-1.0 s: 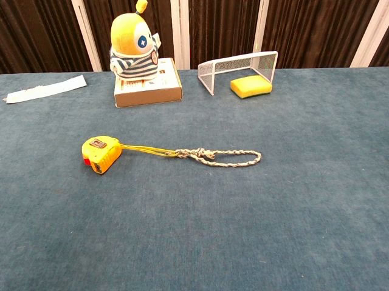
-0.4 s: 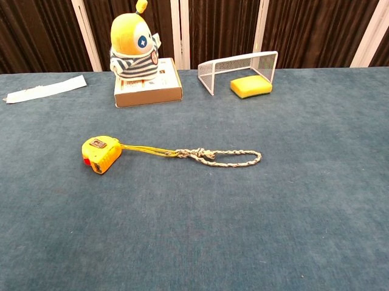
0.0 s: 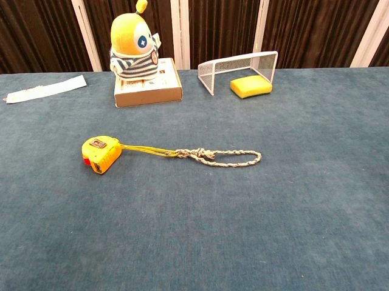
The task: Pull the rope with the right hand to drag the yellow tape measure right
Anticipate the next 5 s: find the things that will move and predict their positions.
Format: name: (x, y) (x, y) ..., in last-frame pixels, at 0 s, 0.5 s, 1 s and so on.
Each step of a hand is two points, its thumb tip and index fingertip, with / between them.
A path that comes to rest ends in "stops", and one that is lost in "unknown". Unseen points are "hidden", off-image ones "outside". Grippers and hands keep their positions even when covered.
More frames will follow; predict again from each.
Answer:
braided rope loop: (218, 157) (218, 157) (218, 157) (218, 157) (218, 157) (218, 157) (218, 157) (218, 157) (218, 158) (220, 153) (231, 145)
right robot hand: outside (353, 133)/(331, 92) (279, 142)/(270, 124) (253, 159)/(248, 147) (254, 164)/(253, 158) (255, 164)/(254, 157) (252, 165)/(251, 158) (251, 166)/(251, 160) (251, 167)/(251, 162) (257, 159)/(257, 154) (281, 145)/(281, 139)

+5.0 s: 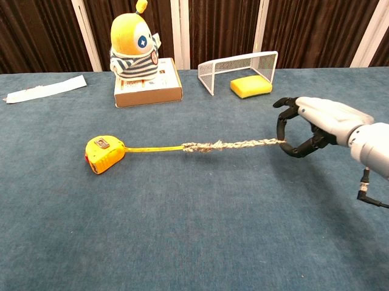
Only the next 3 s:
yellow tape measure: (105, 153) (132, 154) (169, 153) (221, 151) (271, 147) (306, 144) (320, 143)
braided rope loop: (231, 145) (260, 131) (296, 114) (346, 101) (388, 92) hidden (388, 138)
right robot hand: (281, 145)/(281, 139) (313, 123)/(313, 118) (350, 98)/(351, 93) outside outside outside outside

